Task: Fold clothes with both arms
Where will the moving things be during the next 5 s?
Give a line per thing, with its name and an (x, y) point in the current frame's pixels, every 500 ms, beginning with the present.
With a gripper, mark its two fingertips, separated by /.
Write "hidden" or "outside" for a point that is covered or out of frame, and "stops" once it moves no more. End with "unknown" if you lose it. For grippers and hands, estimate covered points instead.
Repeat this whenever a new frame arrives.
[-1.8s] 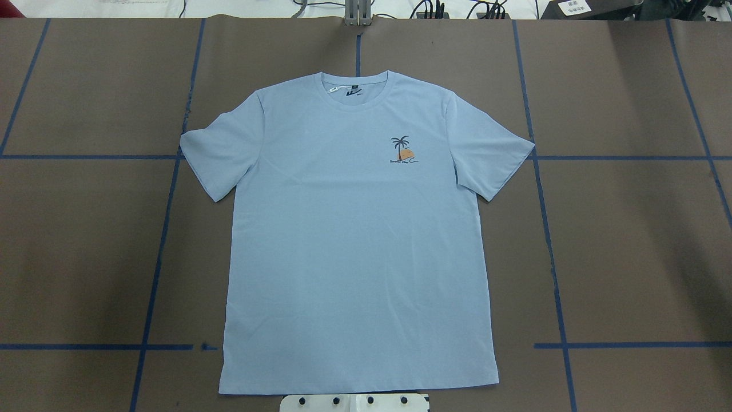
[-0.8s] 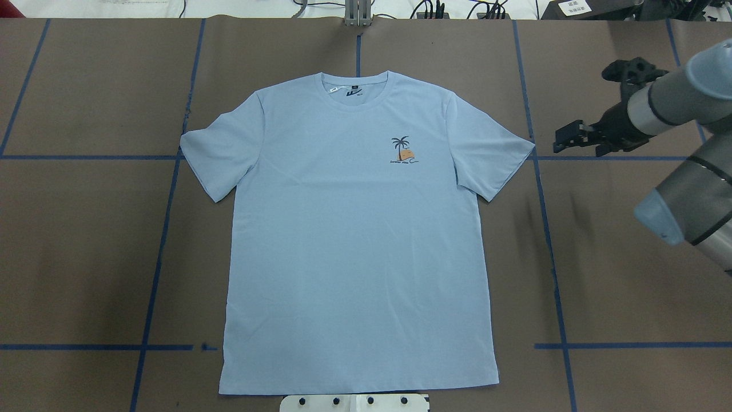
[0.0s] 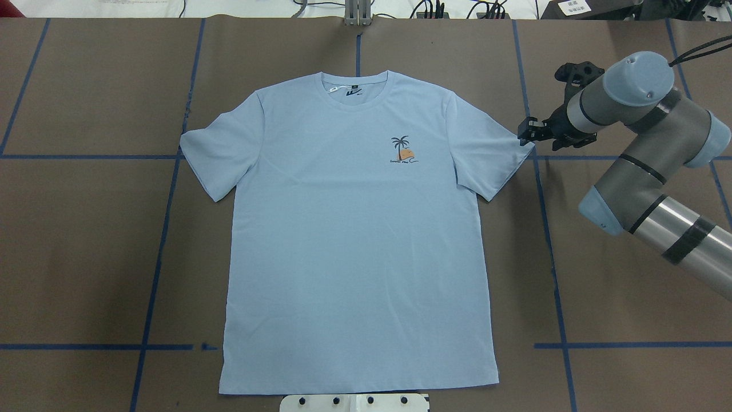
robot's left gripper: outside outside outside outside outside outside outside outside/(29, 105) (112, 106)/(151, 105) (165, 121)/(201, 119) (174, 131)/(203, 129)
robot's right gripper: (522, 142)/(554, 147) (525, 144)/(546, 147) (523, 147)/(542, 150) (527, 150)/(532, 151) (511, 141)/(511, 141) (440, 136)/(440, 136) (377, 130)/(392, 133) (397, 121)/(434, 131) (508, 108)/(546, 125) (569, 129)/(607, 146) (574, 133)/(612, 150)

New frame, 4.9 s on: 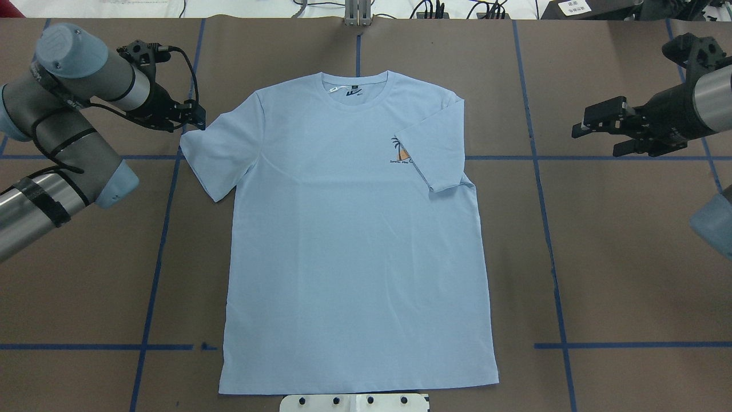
robot's left gripper: (173, 129)/(204, 127) (171, 137)/(196, 136) (181, 142)/(194, 141) (193, 139)/(194, 139) (240, 136)/(240, 136) (294, 125)/(294, 125) (315, 133)/(332, 127) (268, 171)/(306, 156) (230, 195)/(269, 181) (225, 197)/(263, 183) (223, 198)/(262, 183)
robot's right gripper: (574, 133)/(613, 150) (573, 132)/(612, 150) (574, 133)/(612, 150) (575, 132)/(614, 150) (577, 133)/(615, 150) (578, 134)/(616, 152) (573, 135)/(611, 153) (514, 178)/(552, 199) (466, 268)/(508, 292) (460, 342)/(501, 373) (468, 366)/(503, 400)

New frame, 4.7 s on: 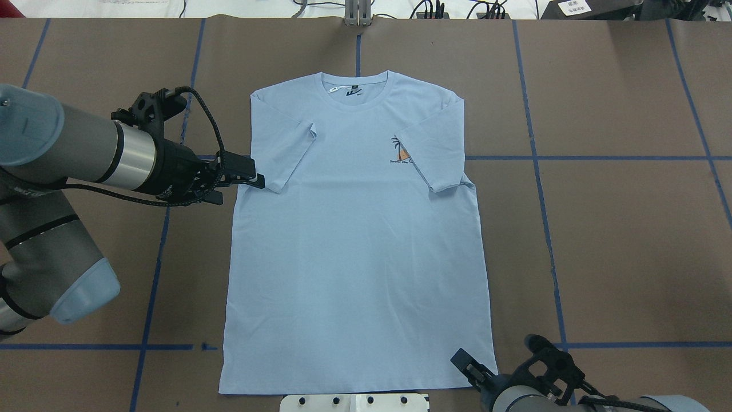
robot's left gripper: (224, 198)/(263, 183) (223, 198)/(262, 184) (223, 198)/(261, 184) (221, 197)/(260, 183) (220, 196)/(258, 182) (217, 198)/(256, 182) (205, 249)/(246, 231) (206, 347)/(246, 327) (207, 367)/(243, 350) (213, 372)/(241, 359) (215, 387)/(241, 375)
robot's right gripper: (464, 360)/(502, 396) (472, 366)/(503, 395) (476, 368)/(504, 394) (479, 371)/(503, 392) (485, 378)/(495, 387) (488, 379)/(488, 379) (481, 371)/(481, 371) (476, 363)/(476, 363) stops

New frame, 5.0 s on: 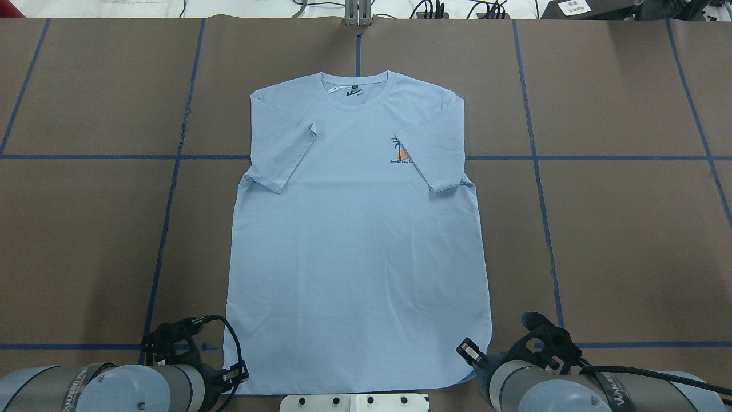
light blue T-shirt: (358, 238) (358, 238) (358, 227) (357, 215) (357, 202) (356, 176) (353, 160) (351, 156) stops
robot's left gripper: (215, 387)/(241, 375) (217, 395)/(236, 386) (232, 402)/(232, 402) (233, 402)/(234, 402) (240, 272)/(241, 272) (230, 148)/(230, 148) (230, 102)/(230, 102) (241, 89)/(242, 89) (232, 88)/(244, 84) (226, 85)/(238, 82) (226, 85)/(238, 81)
robot's right gripper: (477, 363)/(477, 363) (477, 362)/(477, 362) (477, 362)/(477, 362) (493, 383)/(493, 383) (489, 278)/(489, 278) (483, 156)/(483, 156) (463, 109)/(463, 109) (458, 102)/(458, 102) (452, 90)/(460, 94) (456, 139)/(470, 148) (456, 194)/(481, 212)

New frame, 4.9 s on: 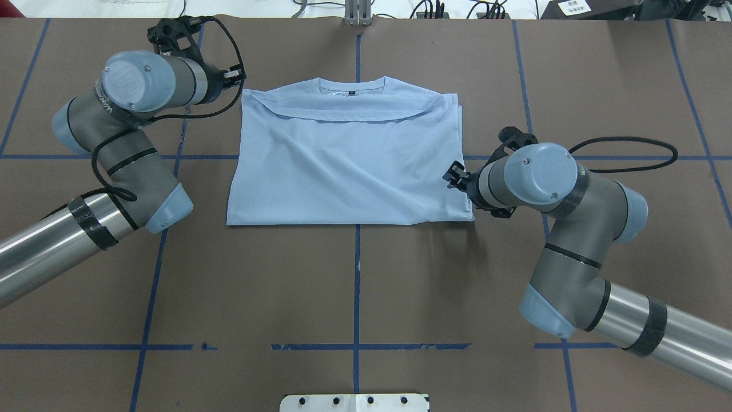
light blue T-shirt: (351, 154) (351, 154) (350, 155) (353, 163) (381, 216) (414, 282) stops
robot's left gripper: (226, 85)/(238, 81) (227, 85)/(239, 81) (227, 85)/(239, 81) (230, 82)/(241, 79) (241, 92)/(253, 88) (248, 146)/(261, 139) (260, 255)/(279, 243) (280, 285)/(303, 272) (271, 279)/(293, 267) (266, 279)/(287, 268) (273, 264)/(273, 264)
robot's right gripper: (455, 188)/(477, 204) (461, 202)/(484, 220) (463, 212)/(472, 220) (469, 231)/(470, 232) (482, 314)/(482, 314) outside (490, 357)/(532, 388) (504, 250)/(544, 281) (505, 236)/(544, 267) stops

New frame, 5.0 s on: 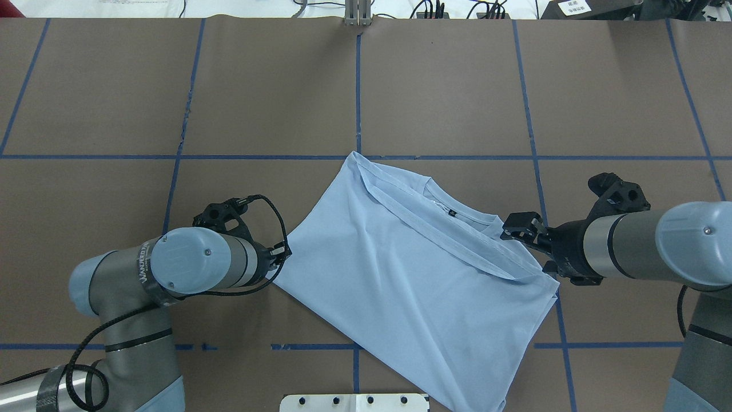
light blue T-shirt: (414, 283) (414, 283) (414, 283) (414, 283) (414, 283) (414, 283) (391, 260) (373, 225) (359, 197) stops
robot's left gripper: (272, 264)/(272, 264) (261, 254)/(264, 253) (255, 265)/(278, 254) (255, 270)/(278, 260) (259, 273)/(276, 266) (269, 272)/(270, 272) (251, 206)/(252, 205) (281, 106)/(282, 106) (294, 81)/(298, 80) (269, 106)/(287, 98) (265, 110)/(283, 102)
robot's right gripper: (505, 235)/(544, 266) (503, 233)/(542, 264) (502, 232)/(540, 263) (502, 232)/(541, 263) (502, 232)/(541, 263) (502, 233)/(540, 264) (499, 232)/(537, 263) (480, 223)/(517, 254) (458, 222)/(495, 251) (424, 257)/(464, 276) (417, 279)/(450, 281)

